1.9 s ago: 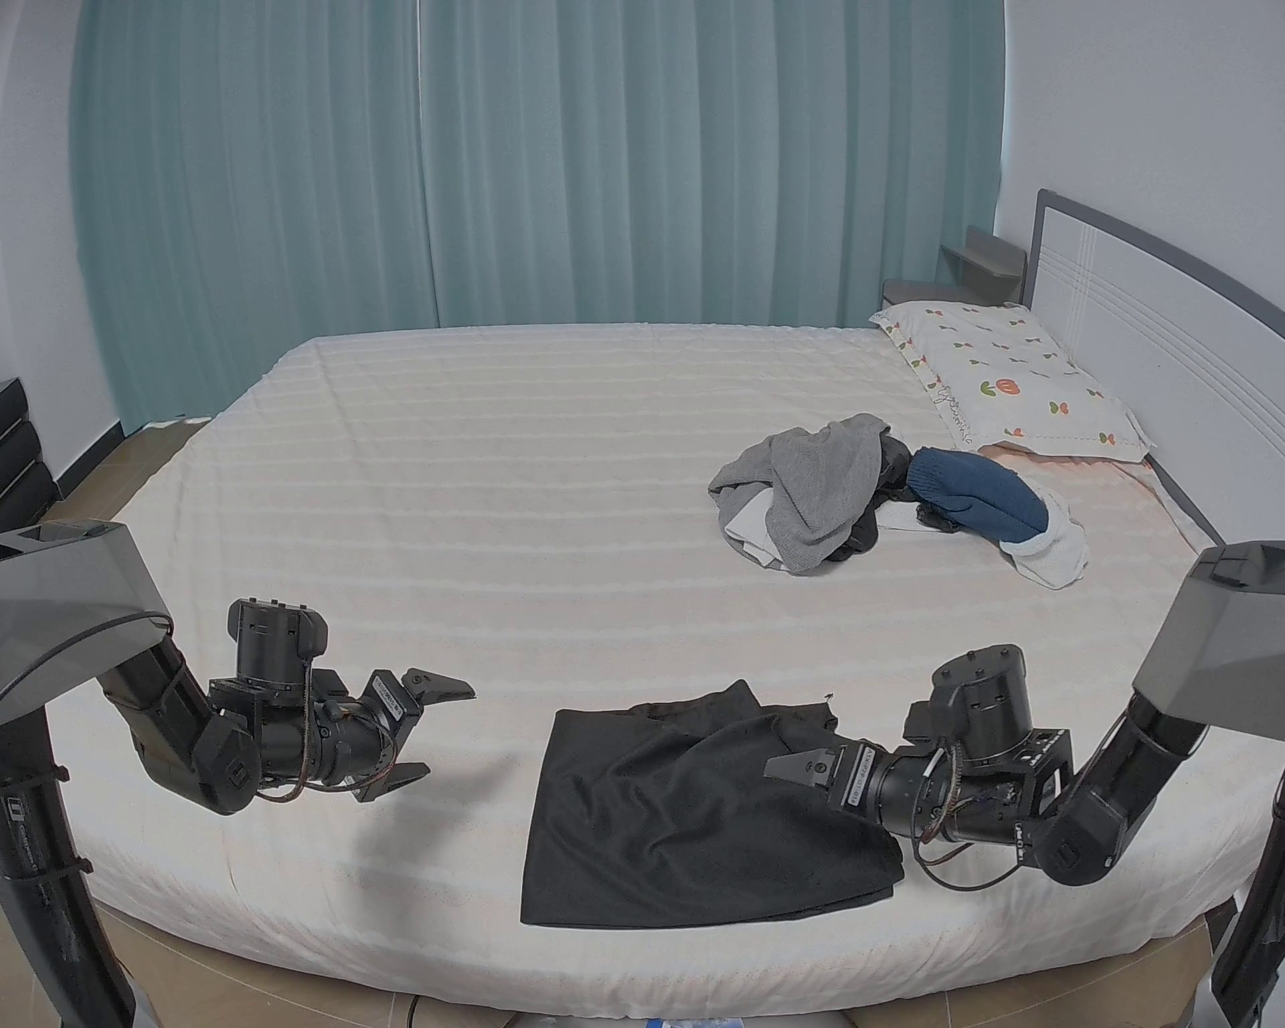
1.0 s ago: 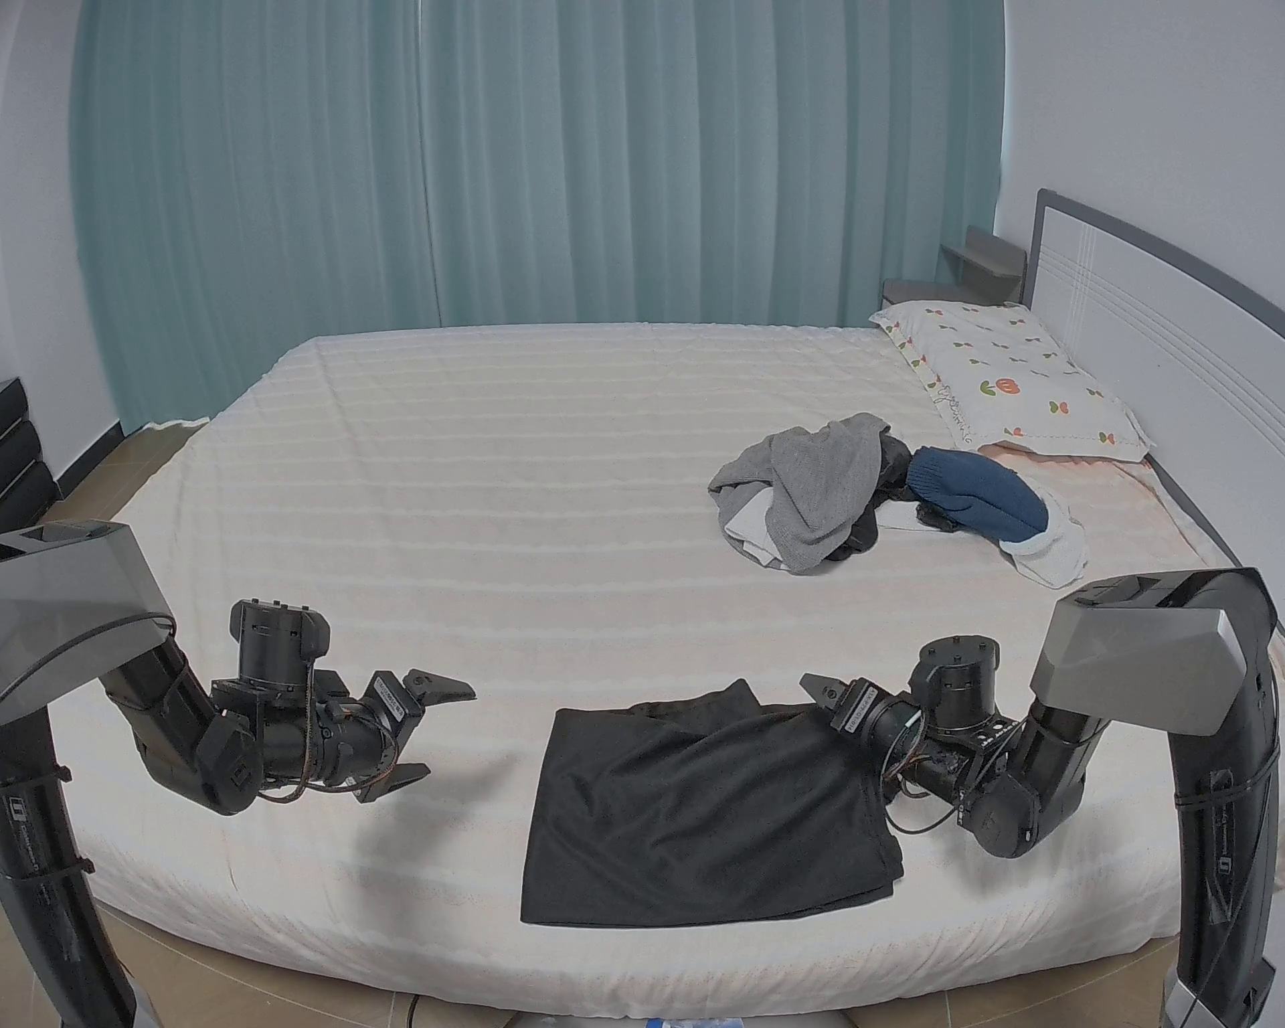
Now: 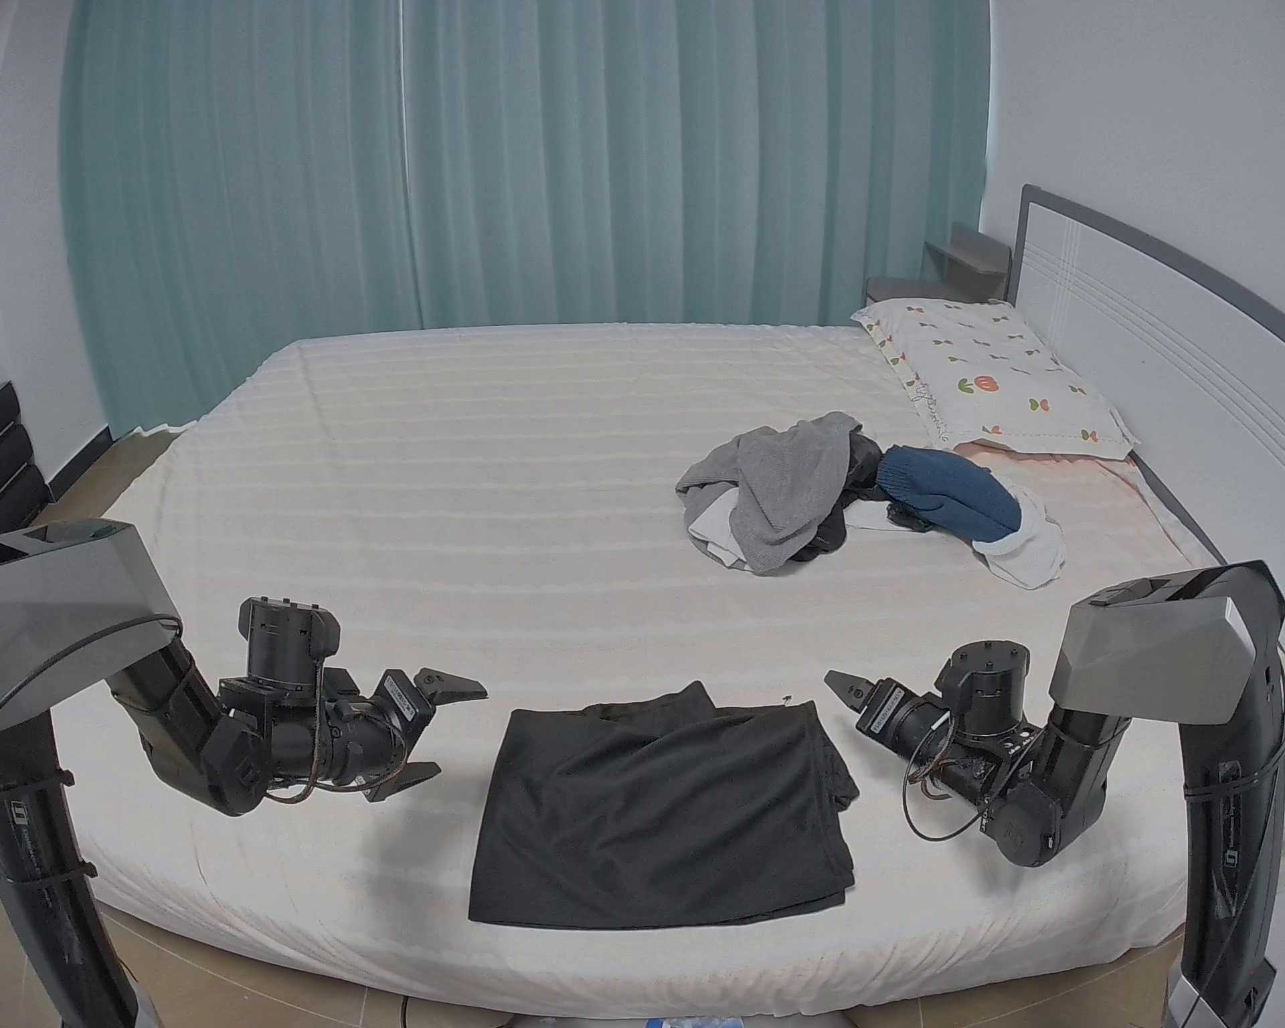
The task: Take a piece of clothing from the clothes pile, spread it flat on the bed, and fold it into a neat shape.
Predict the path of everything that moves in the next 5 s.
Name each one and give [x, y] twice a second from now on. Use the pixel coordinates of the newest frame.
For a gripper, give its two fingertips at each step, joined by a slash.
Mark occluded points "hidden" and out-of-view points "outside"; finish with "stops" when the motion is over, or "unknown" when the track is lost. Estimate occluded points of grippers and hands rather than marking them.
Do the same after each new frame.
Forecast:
black folded garment: [661, 813] [640, 815] [640, 815] [640, 815] [640, 815] [641, 813] [642, 811] [640, 812] [641, 805] [642, 783] [642, 769]
robot's left gripper: [438, 764]/[483, 691] [441, 718]/[495, 656] [484, 728]/[545, 683] [488, 715]/[491, 712] [481, 715]/[485, 712] [477, 714]/[480, 712] [469, 713]/[472, 710] [467, 715]/[471, 712] [437, 744]/[497, 691] stops
robot's right gripper: [837, 666]/[896, 706] [812, 686]/[870, 723] [789, 677]/[847, 713] [781, 678]/[839, 714] [768, 695]/[810, 718] [806, 693]/[809, 695] [817, 686]/[820, 688] [813, 692]/[816, 694] [797, 685]/[853, 719] [795, 765]/[858, 792] [774, 769]/[840, 791]

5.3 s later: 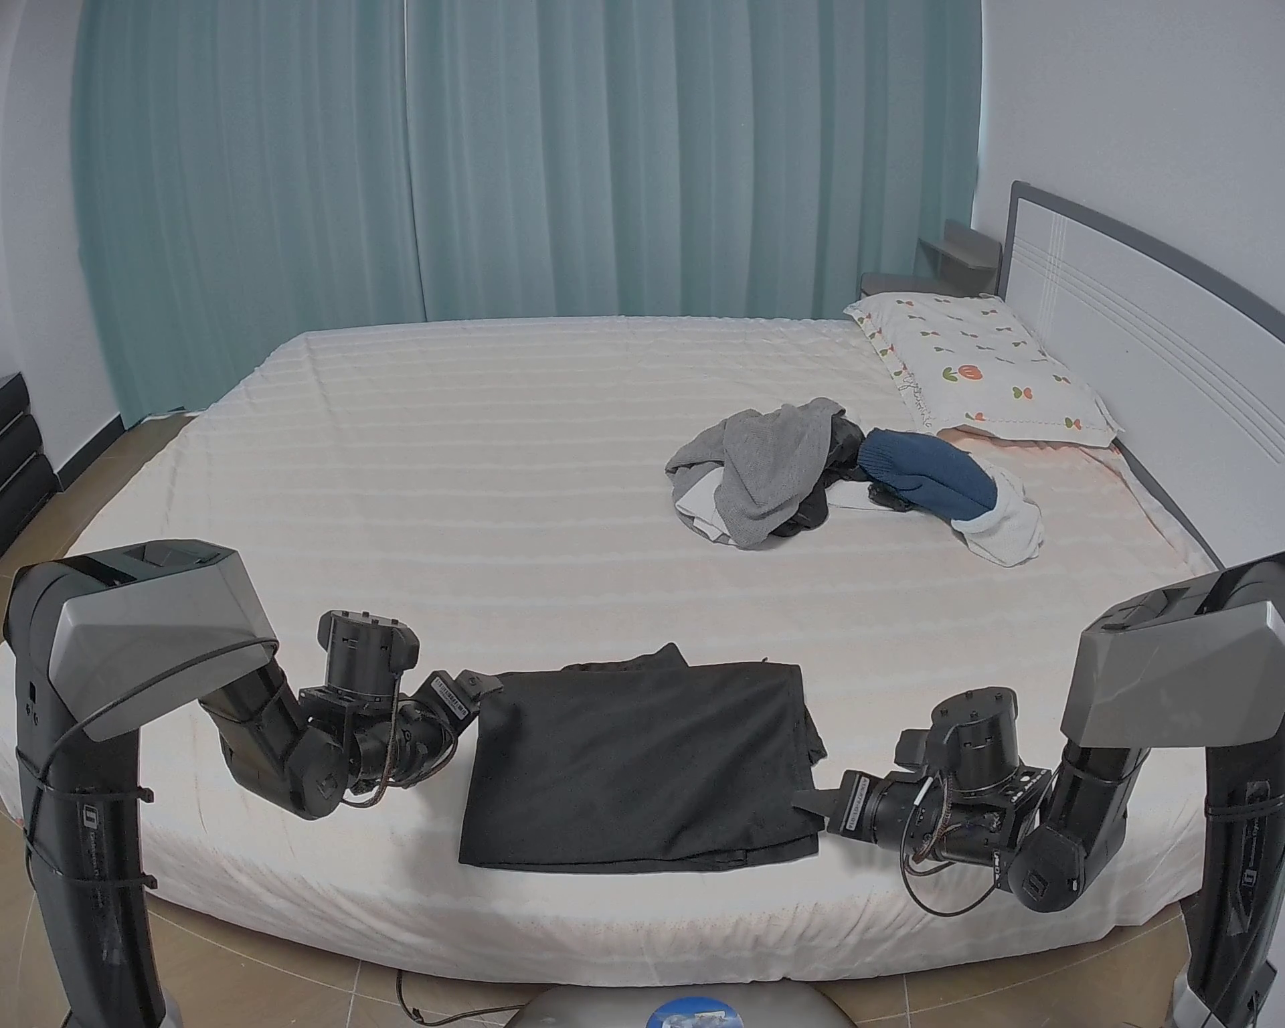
black folded garment: [642, 765] [646, 767] [646, 767] [646, 773] [646, 787] [645, 804] [646, 811] [646, 813] [646, 813] [646, 789] [646, 782]
robot's left gripper: [442, 748]/[496, 687] [442, 746]/[496, 686] [442, 746]/[496, 685] [445, 741]/[498, 679] [447, 738]/[499, 676] [447, 738]/[500, 676] [447, 738]/[500, 676] [447, 737]/[500, 676] [457, 766]/[515, 712] [457, 766]/[521, 720] [460, 778]/[530, 741]
robot's right gripper: [805, 792]/[816, 796] [826, 808]/[830, 809] [811, 811]/[848, 818] [813, 738]/[877, 771] [796, 683]/[855, 720] [790, 691]/[821, 710] [812, 691]/[815, 693] [793, 675]/[840, 709] [838, 691]/[885, 736] stops

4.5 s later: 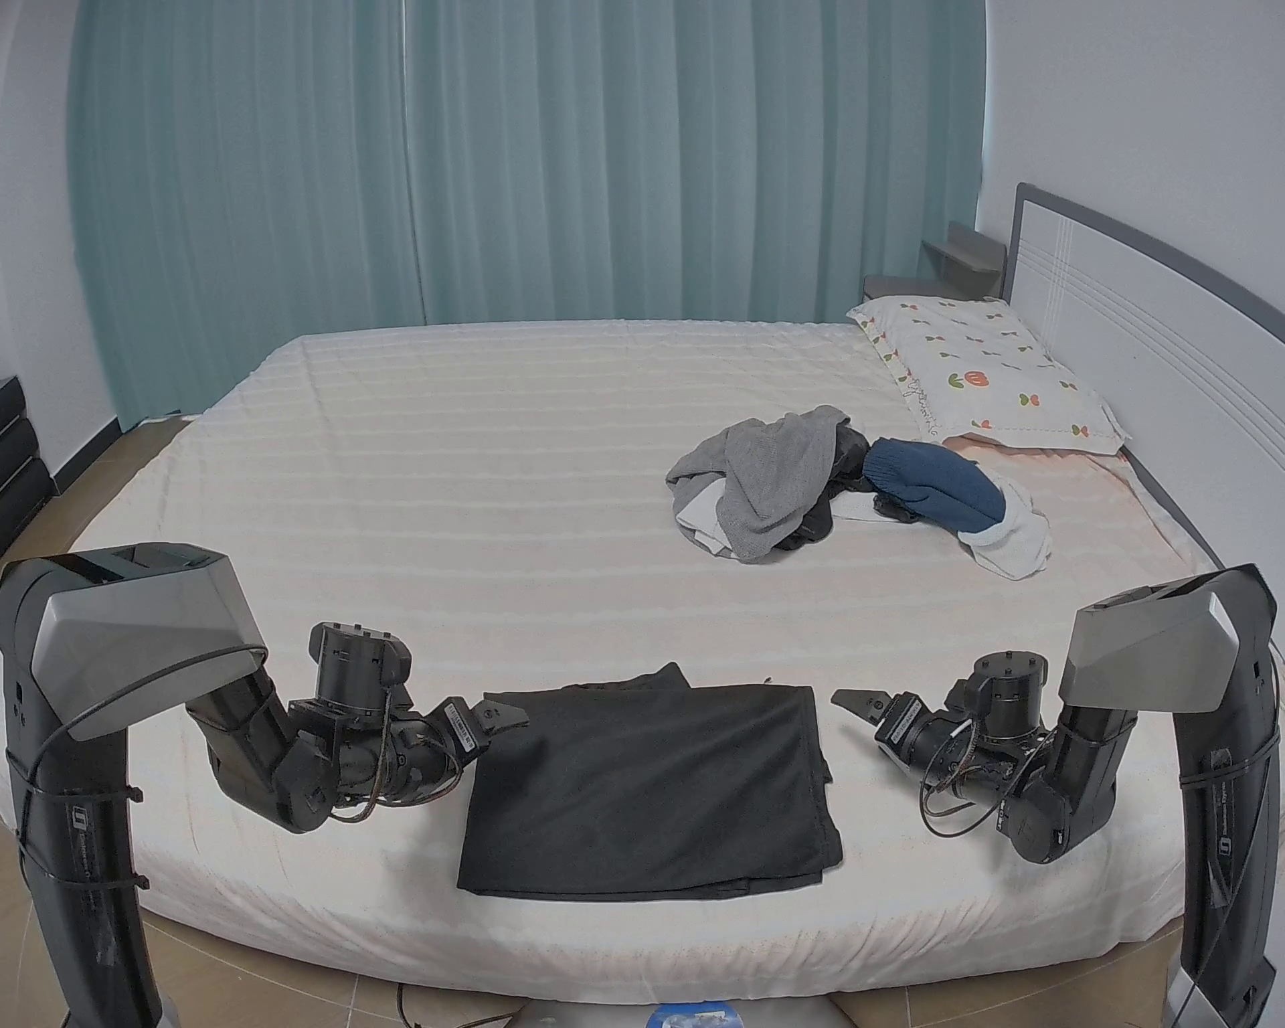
robot's left gripper: [457, 766]/[521, 720] [460, 778]/[530, 741] [473, 773]/[543, 736] [508, 752]/[513, 750] [504, 752]/[509, 749] [503, 748]/[507, 745] [494, 747]/[498, 744] stops

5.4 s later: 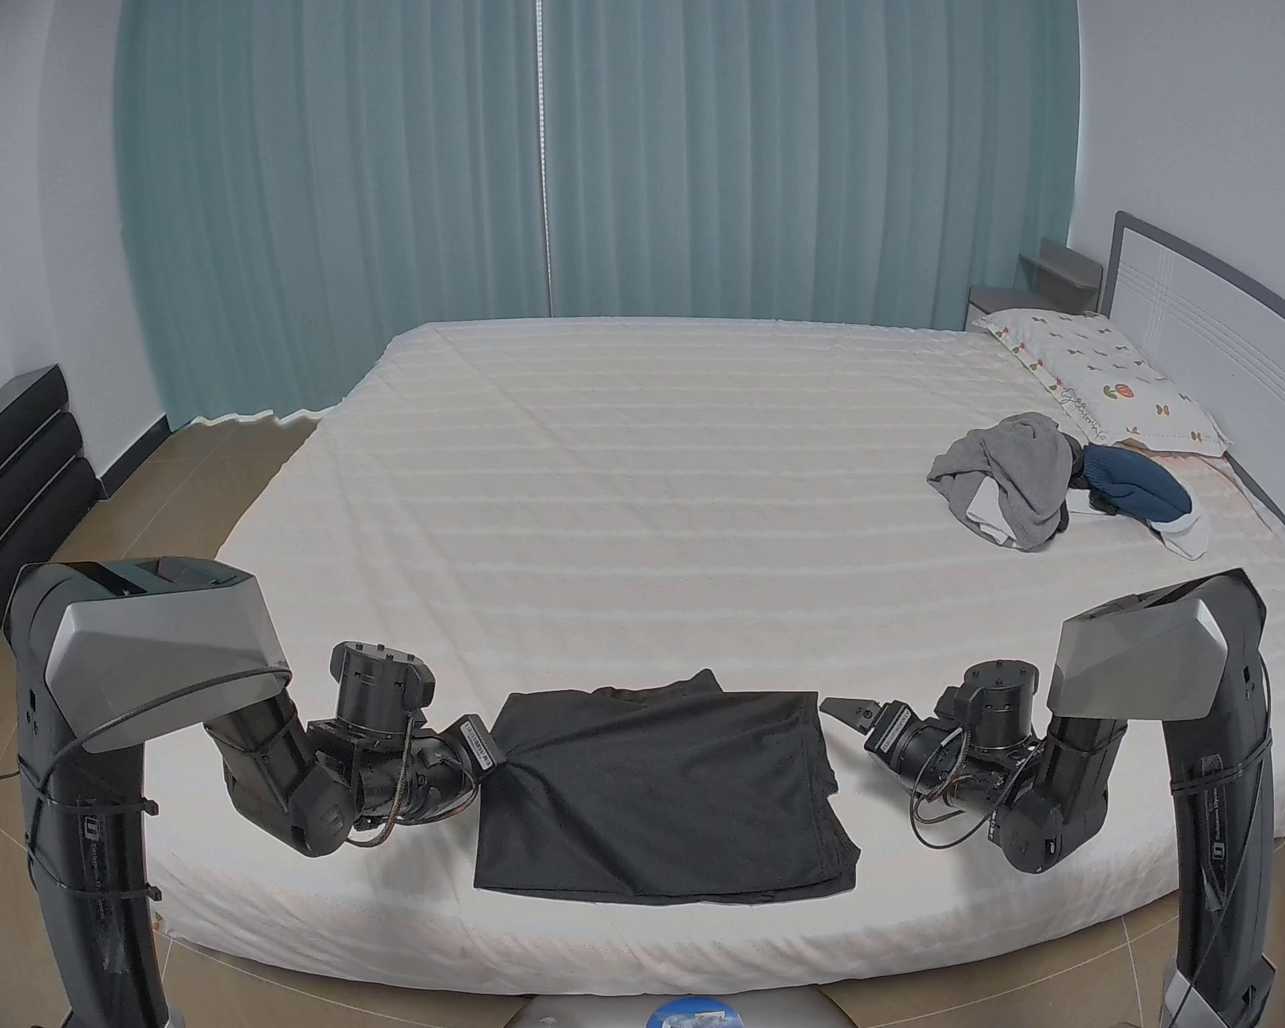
robot's left gripper: [495, 759]/[499, 756] [468, 780]/[532, 735] [463, 753]/[526, 702] [430, 701]/[496, 644] [331, 617]/[403, 542] [122, 616]/[177, 552] outside/[15, 649] outside outside outside/[39, 819] [64, 858]/[152, 905]
robot's right gripper: [828, 695]/[873, 742] [829, 695]/[873, 742] [806, 711]/[855, 754] [775, 696]/[836, 728] [861, 612]/[932, 645] [1057, 656]/[1124, 657] [1202, 717]/[1258, 697] [1249, 837]/outside outside outside [1227, 843]/outside

